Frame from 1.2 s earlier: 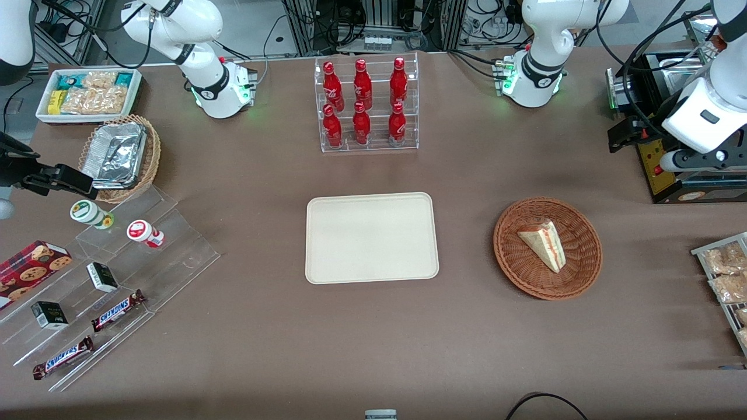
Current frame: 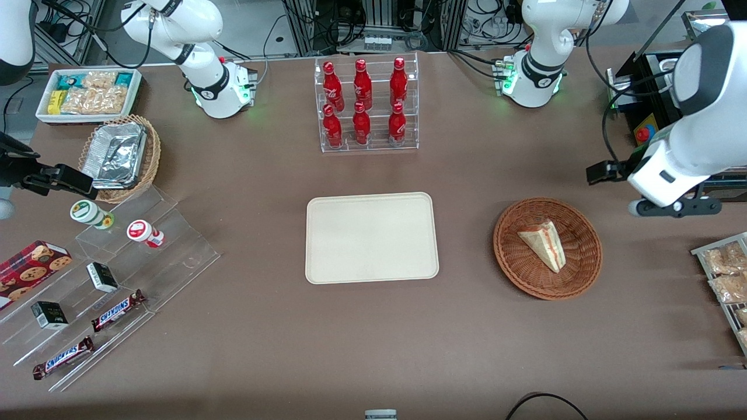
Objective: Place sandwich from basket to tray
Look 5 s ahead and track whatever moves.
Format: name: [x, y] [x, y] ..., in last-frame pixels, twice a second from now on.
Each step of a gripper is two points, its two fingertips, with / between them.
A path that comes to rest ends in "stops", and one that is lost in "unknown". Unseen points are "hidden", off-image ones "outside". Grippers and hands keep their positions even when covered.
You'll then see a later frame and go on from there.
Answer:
wrapped triangular sandwich: [544, 245] [544, 245] [544, 245] [544, 245] [544, 245] [544, 245] [544, 245] [544, 245] [545, 245] [545, 246] [505, 241]
gripper: [591, 181]/[636, 179] [575, 200]/[616, 199] [561, 215]/[598, 214] [552, 229]/[586, 221] [546, 242]/[572, 223] [544, 241]/[566, 220] [535, 239]/[558, 219] [533, 240]/[553, 222] [541, 235]/[548, 228] [543, 234]/[547, 231] [504, 224]/[509, 222]

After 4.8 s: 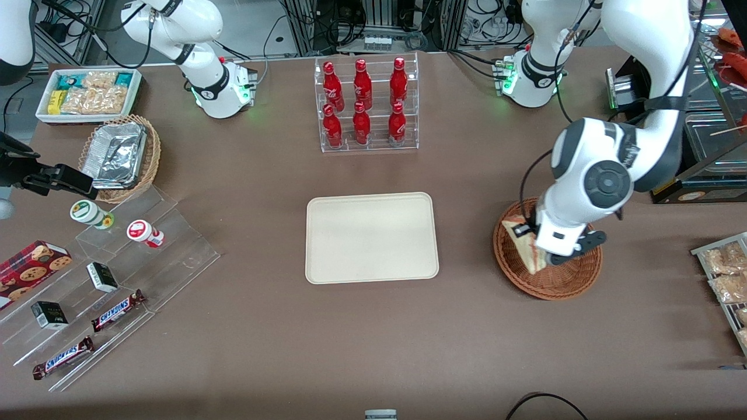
wrapped triangular sandwich: [526, 243] [462, 237] [404, 232] [381, 231] [374, 233] stops
gripper: [523, 229]/[528, 226] [458, 215]/[463, 214] [404, 213]/[409, 213] [377, 214]/[382, 213] [367, 218]/[372, 217] [368, 221]/[374, 219] [356, 224]/[379, 218] [352, 212]/[385, 206] [407, 219]/[445, 216] [474, 222]/[514, 223] [520, 200]/[563, 204]

